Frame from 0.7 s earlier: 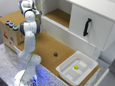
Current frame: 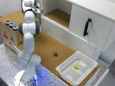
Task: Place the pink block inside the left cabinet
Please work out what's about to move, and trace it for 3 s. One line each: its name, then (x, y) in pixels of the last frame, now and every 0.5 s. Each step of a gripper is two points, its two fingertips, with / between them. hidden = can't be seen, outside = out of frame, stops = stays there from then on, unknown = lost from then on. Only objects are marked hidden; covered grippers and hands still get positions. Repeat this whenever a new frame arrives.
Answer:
pink block: hidden (43, 18) hidden (51, 18) (54, 18) (57, 18) (58, 19)
gripper: (35, 16)/(33, 15) (44, 16)/(42, 16) (50, 18)/(48, 17) (53, 18)/(51, 17) (56, 17)/(54, 16) (58, 17)/(56, 16) (57, 16)/(53, 14)

